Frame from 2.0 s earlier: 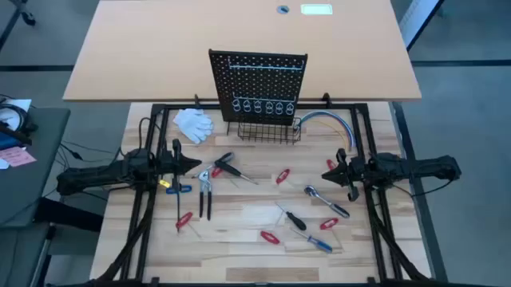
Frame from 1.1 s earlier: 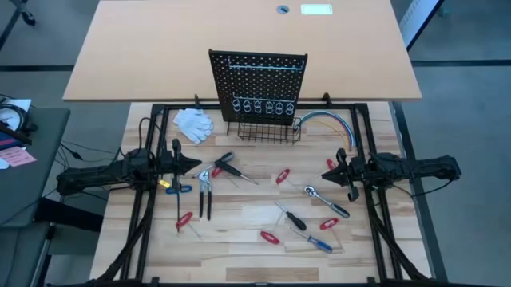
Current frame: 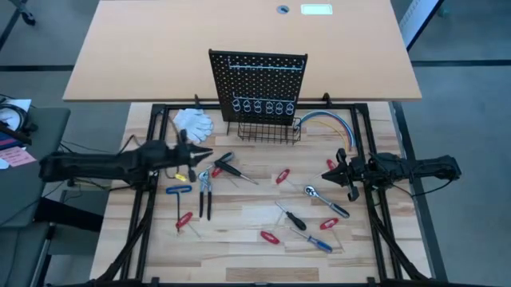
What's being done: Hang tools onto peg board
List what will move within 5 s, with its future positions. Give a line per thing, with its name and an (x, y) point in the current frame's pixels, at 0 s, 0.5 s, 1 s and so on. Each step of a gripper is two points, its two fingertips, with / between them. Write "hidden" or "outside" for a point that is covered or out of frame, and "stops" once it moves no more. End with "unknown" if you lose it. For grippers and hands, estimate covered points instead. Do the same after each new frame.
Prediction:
large black screwdriver: (234, 171) (234, 171) (234, 171) (229, 167) (232, 171) (233, 173) (233, 173) (233, 172) (238, 170) (245, 168) (251, 166)
robot's left gripper: (215, 151)/(215, 154) (227, 163)/(225, 174) (227, 164)/(224, 174) (225, 162)/(224, 168) (221, 167)/(220, 173) (221, 169)/(220, 175) (221, 169)/(220, 175) (221, 169)/(220, 175) (220, 168)/(220, 175) (219, 166)/(220, 174) (236, 158)/(237, 169)
robot's right gripper: (322, 178)/(322, 176) (322, 178)/(322, 176) (322, 178)/(322, 176) (322, 178)/(322, 176) (323, 173)/(323, 172) (315, 165)/(315, 163) (264, 171)/(265, 164) (247, 178)/(247, 168) (247, 174)/(247, 173) (262, 164)/(262, 163) (263, 166)/(263, 164)

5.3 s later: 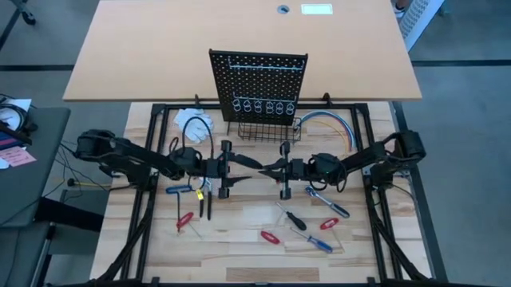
large black screwdriver: (255, 165) (255, 167) (256, 168) (258, 161) (262, 165) (265, 167) (266, 167) (255, 126) (245, 85) (237, 61) (234, 61)
robot's left gripper: (254, 163)/(253, 176) (265, 163)/(264, 175) (265, 165)/(265, 166) (256, 157)/(256, 158) (258, 163)/(258, 164) (262, 163)/(261, 172) (261, 167)/(261, 167) (248, 127)/(248, 128) (241, 77)/(241, 78) (238, 72)/(239, 72) (235, 74)/(237, 75)
robot's right gripper: (259, 169)/(259, 168) (259, 171)/(259, 169) (257, 170)/(258, 166) (264, 168)/(266, 156) (258, 168)/(259, 161) (263, 170)/(264, 164) (263, 168)/(264, 162) (272, 162)/(279, 145) (270, 163)/(276, 147) stops

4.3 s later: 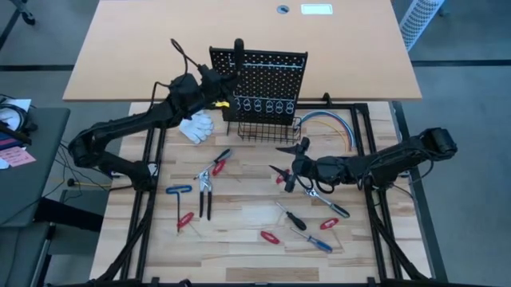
ratchet wrench: (327, 202) (327, 202) (327, 202) (327, 202) (327, 202) (327, 202) (322, 199) (301, 178) hidden hidden hidden
robot's left gripper: (240, 74)/(240, 75) (236, 73)/(237, 74) (232, 79)/(237, 83) (229, 104)/(234, 111) (236, 146)/(238, 152) (232, 170)/(233, 177) (232, 168)/(233, 175) (232, 167)/(233, 174) (230, 169)/(231, 175) stops
robot's right gripper: (270, 165)/(276, 149) (270, 165)/(276, 149) (270, 165)/(276, 149) (274, 174)/(278, 157) (304, 202)/(307, 187) (326, 202)/(333, 190) (321, 201)/(322, 199) (299, 175)/(299, 174) (265, 144)/(265, 143) (264, 128)/(265, 126) (267, 132)/(267, 130)

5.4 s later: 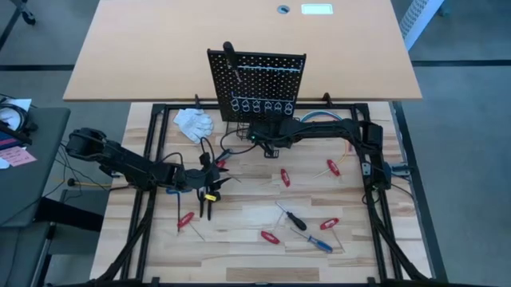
black-handled pliers: (205, 194) (205, 194) (205, 194) (209, 194) (218, 194) (230, 194) (241, 195) (253, 192) (259, 189) (260, 186) (260, 184)
red T-handle hex key: (222, 171) (222, 171) (222, 171) (223, 171) (227, 169) (232, 166) (237, 163) (241, 163) stops
robot's left gripper: (229, 171)/(231, 178) (229, 172)/(231, 179) (207, 178)/(208, 185) (200, 197)/(201, 199) (231, 199)/(231, 199) (226, 200)/(226, 200) (235, 205)/(235, 205) (242, 207)/(242, 207) (256, 191)/(256, 191) (225, 188)/(225, 188) (225, 188)/(225, 188)
robot's right gripper: (268, 133)/(268, 130) (268, 136)/(268, 127) (252, 170)/(252, 162) (246, 190)/(245, 183) (246, 190)/(246, 183) (259, 209)/(258, 203) (245, 170)/(246, 164) (261, 200)/(262, 193) (265, 193)/(267, 186) (248, 194)/(252, 180) (256, 193)/(262, 180)

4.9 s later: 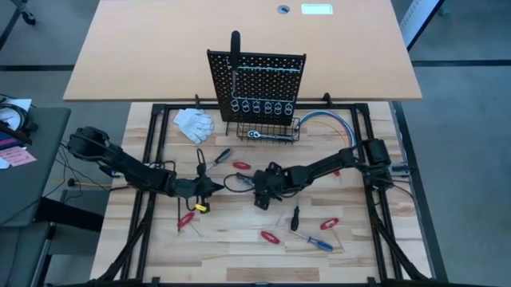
black-handled pliers: (260, 184) (259, 186) (256, 187) (261, 162) (265, 137) (268, 131) (270, 130) stops
gray-handled screwdriver: (216, 161) (216, 161) (216, 161) (216, 161) (216, 161) (216, 161) (216, 161) (216, 161) (217, 161) (222, 162) (233, 165)
robot's left gripper: (224, 188)/(224, 188) (225, 188)/(225, 188) (225, 188)/(225, 188) (225, 188)/(225, 188) (225, 188)/(225, 188) (225, 188)/(225, 188) (224, 188)/(224, 188) (217, 180)/(217, 180) (206, 165)/(209, 171) (208, 170)/(209, 171) (227, 172)/(227, 172)
robot's right gripper: (255, 194)/(260, 181) (260, 191)/(264, 181) (257, 190)/(260, 182) (256, 181)/(258, 172) (264, 141)/(266, 132) (267, 134)/(271, 123) (266, 136)/(269, 126) (263, 163)/(265, 155) (256, 177)/(258, 169) (256, 177)/(258, 169) (252, 185)/(252, 176)

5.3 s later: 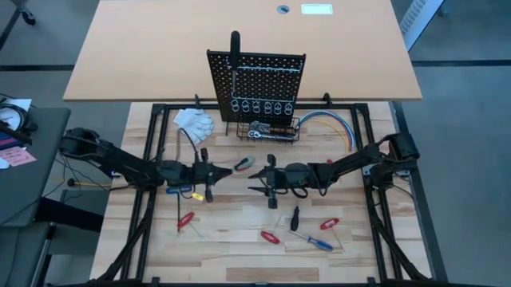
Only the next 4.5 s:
gray-handled screwdriver: (240, 167) (228, 174) (228, 176) (229, 176) (241, 126) (241, 84) (243, 75) (246, 65) (248, 57) (248, 55)
robot's left gripper: (232, 171)/(232, 171) (226, 177)/(226, 177) (225, 180)/(225, 180) (228, 177)/(228, 181) (218, 168)/(219, 176) stops
robot's right gripper: (248, 187)/(248, 178) (227, 188)/(228, 178) (218, 186)/(219, 179) (221, 181)/(221, 181) (241, 143)/(241, 143) (242, 107)/(242, 107) (248, 94)/(248, 94) (246, 90)/(246, 90) (248, 89)/(248, 88) (248, 89)/(251, 87)

